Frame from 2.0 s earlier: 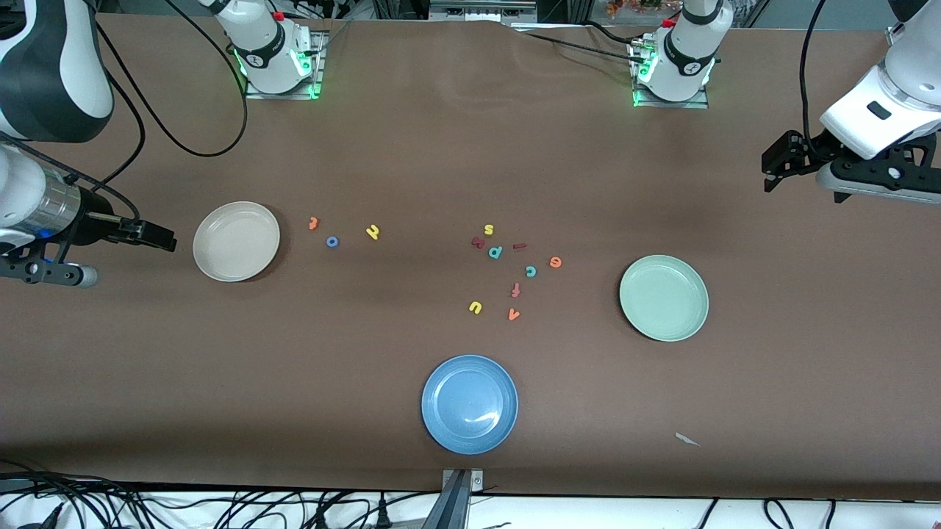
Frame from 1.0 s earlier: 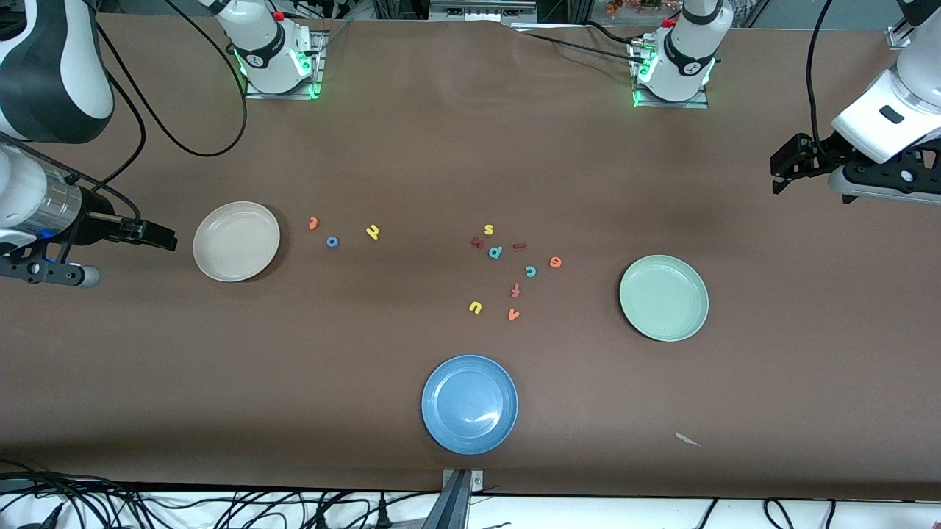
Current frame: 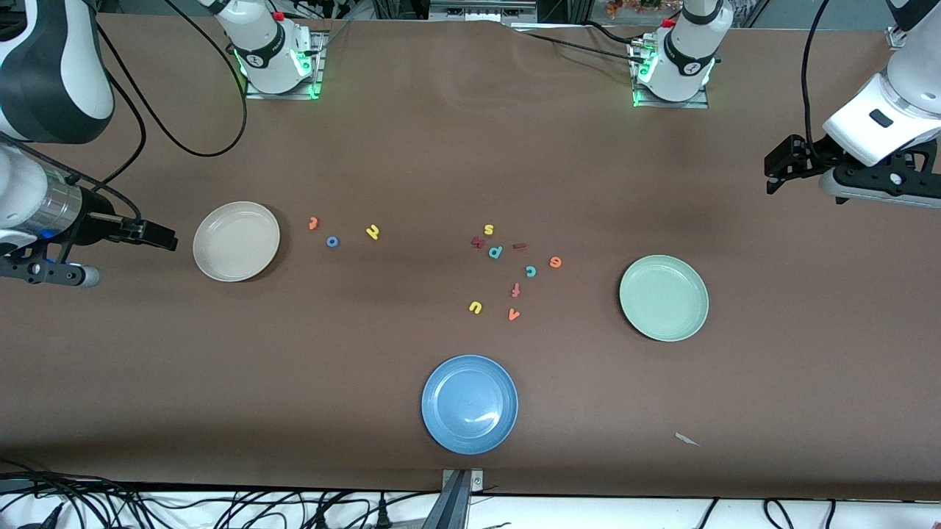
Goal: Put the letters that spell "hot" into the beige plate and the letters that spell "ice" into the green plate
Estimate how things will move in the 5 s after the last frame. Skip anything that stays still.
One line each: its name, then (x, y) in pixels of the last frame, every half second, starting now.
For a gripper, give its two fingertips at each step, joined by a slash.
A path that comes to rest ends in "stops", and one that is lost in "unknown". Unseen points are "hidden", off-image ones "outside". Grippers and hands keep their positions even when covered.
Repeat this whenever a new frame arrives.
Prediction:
robot's left gripper: (771, 188)/(834, 197) (769, 188)/(832, 198) (768, 189)/(831, 198) (758, 186)/(819, 196) (759, 186)/(819, 196) (759, 186)/(819, 196) (758, 184)/(818, 193) (758, 184)/(818, 193) (759, 184)/(819, 193) (716, 180)/(771, 193) (630, 214)/(676, 234)
robot's right gripper: (124, 238)/(174, 245) (124, 238)/(174, 245) (124, 238)/(174, 245) (124, 237)/(174, 245) (124, 236)/(175, 243) (125, 236)/(175, 243) (126, 236)/(176, 243) (128, 236)/(177, 243) (128, 236)/(178, 243) (131, 235)/(180, 243) (145, 233)/(194, 241)

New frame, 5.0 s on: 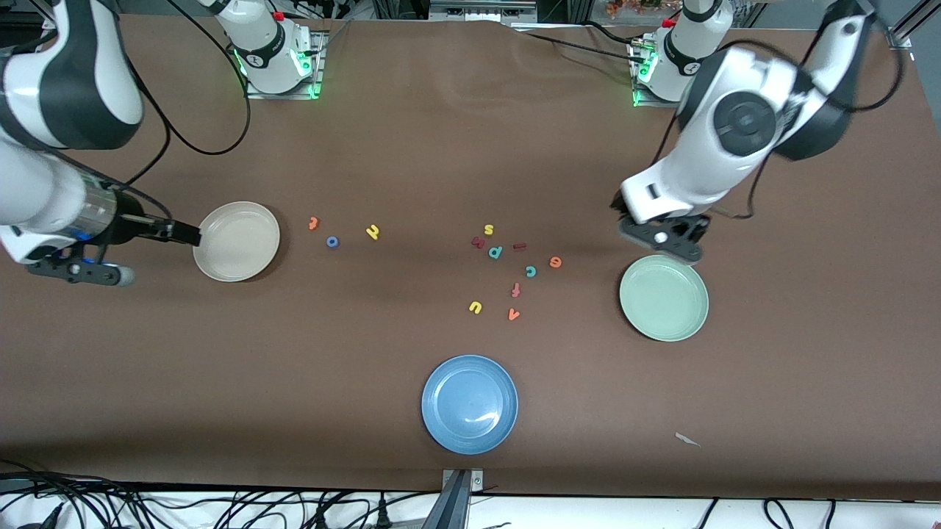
orange letter e: (554, 262) (554, 262) hidden hidden hidden hidden hidden hidden hidden (644, 294) (644, 294)
robot's left gripper: (625, 217)/(671, 236) (571, 248)/(608, 269) (555, 251)/(587, 272) (548, 257)/(571, 272) (552, 260)/(562, 267) (569, 263)/(579, 270) (635, 282)/(644, 291) (640, 278)/(656, 294) (615, 270)/(646, 298) (550, 260)/(580, 287) (530, 266)/(557, 293)
robot's right gripper: (148, 233)/(197, 241) (220, 245)/(265, 252) (268, 231)/(308, 239) (289, 223)/(325, 231) (295, 224)/(329, 230) (299, 226)/(334, 231) (300, 227)/(331, 230) (302, 227)/(331, 230) (299, 229)/(325, 230) (302, 229)/(324, 230) (308, 229)/(318, 230)

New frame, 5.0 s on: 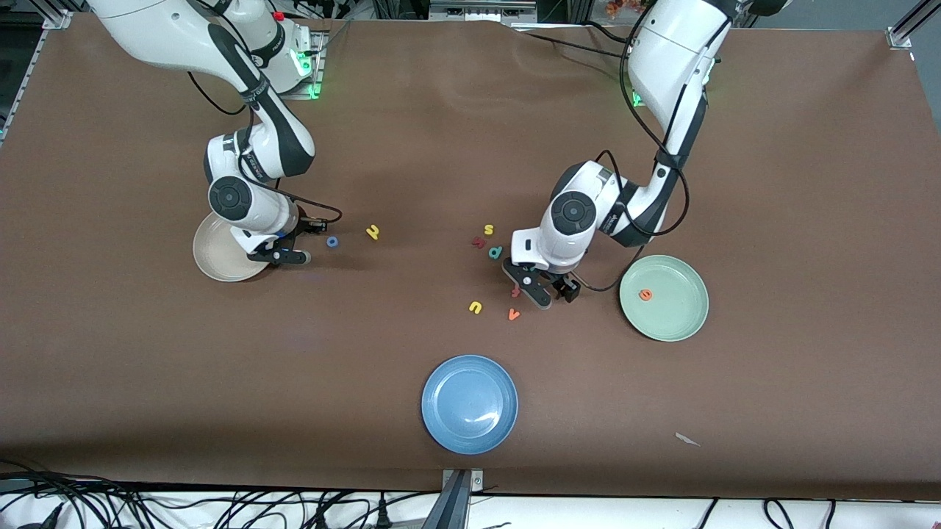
orange letter t: hidden hidden (307, 220) (267, 224) (250, 224) (238, 224) (231, 223) hidden hidden (231, 223) (231, 223)
robot's left gripper: (532, 267)/(558, 294) (517, 256)/(541, 283) (521, 263)/(536, 279) (524, 270)/(531, 278) (553, 284)/(561, 294) (646, 303)/(653, 313) (650, 288)/(668, 312) (591, 256)/(620, 286) (535, 234)/(554, 267) (520, 240)/(528, 259) (519, 248)/(521, 251)
robot's right gripper: (308, 229)/(319, 230) (311, 230)/(316, 230) (308, 229)/(314, 229) (267, 234)/(273, 234) (222, 242)/(224, 242) (215, 246)/(234, 245) (254, 250)/(287, 251) (301, 252)/(333, 255) (313, 248)/(343, 252) stops

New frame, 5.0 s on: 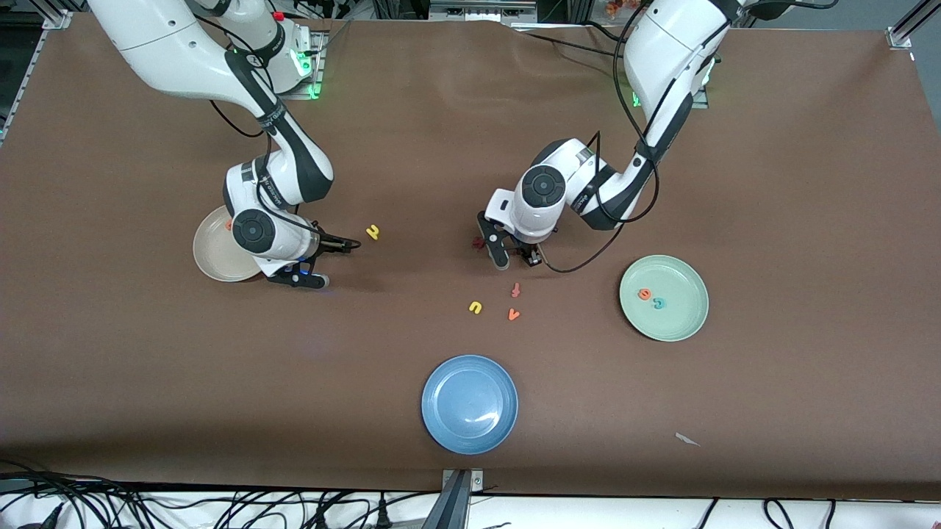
robot's left gripper: (520, 248)/(521, 251) (532, 257)/(534, 260) (607, 287)/(609, 290) (664, 308)/(667, 311) (664, 311)/(667, 313) (682, 312)/(685, 314) (673, 305)/(698, 323) (692, 269)/(739, 285) (737, 219)/(793, 224) (780, 188)/(841, 190) (773, 189)/(833, 189)
robot's right gripper: (318, 243)/(345, 247) (323, 244)/(341, 247) (326, 245)/(340, 246) (327, 245)/(339, 246) (328, 245)/(339, 246) (328, 245)/(339, 246) (328, 245)/(339, 246) (328, 245)/(339, 246) (325, 240)/(336, 241) (286, 242)/(298, 243) (245, 239)/(259, 240)

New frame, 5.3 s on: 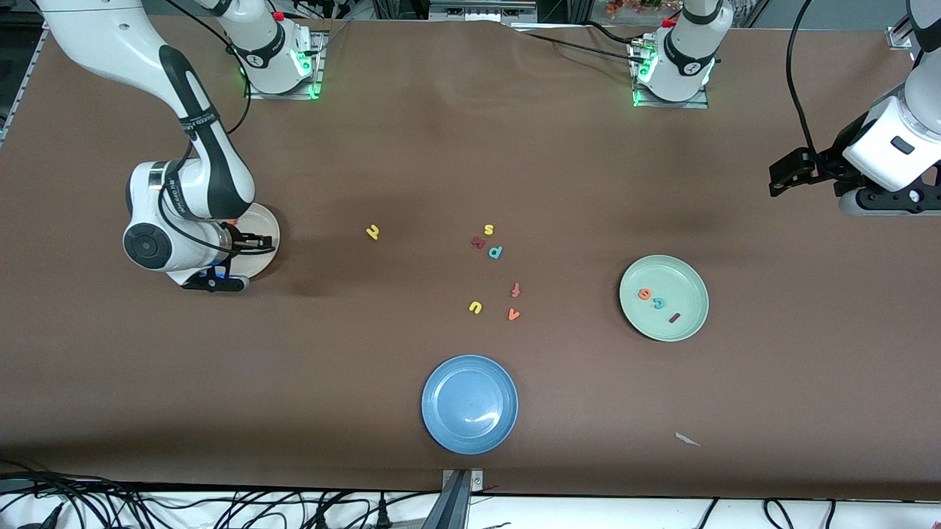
robot's right gripper: (239, 240)/(266, 241) (285, 242)/(320, 246) (335, 246)/(372, 237) (354, 242)/(387, 226) (363, 238)/(392, 220) (369, 237)/(387, 225) (373, 235)/(381, 230) (372, 236)/(381, 230) (330, 243)/(340, 238) (266, 248)/(277, 246) (223, 247)/(235, 246)

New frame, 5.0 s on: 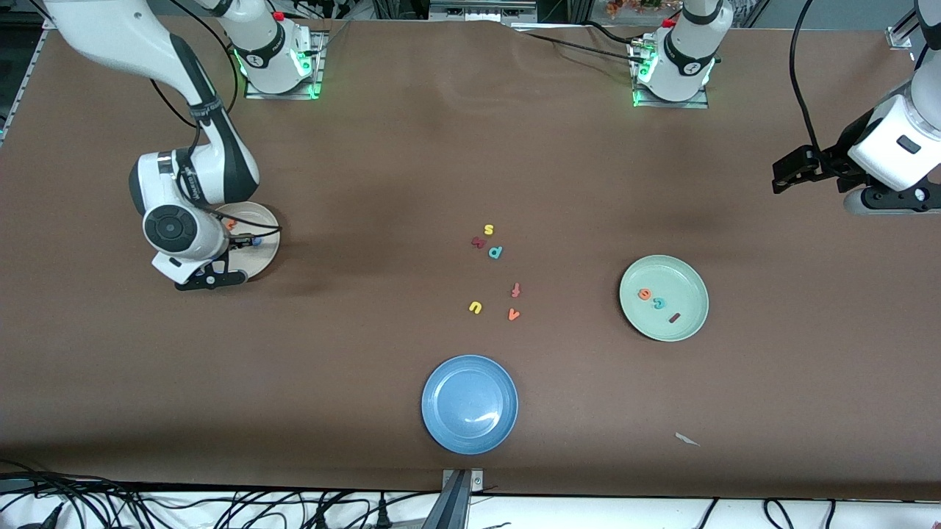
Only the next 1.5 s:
robot's right gripper: (223, 248)/(234, 247) (215, 256)/(244, 254) (148, 253)/(197, 256) (102, 229)/(158, 234)

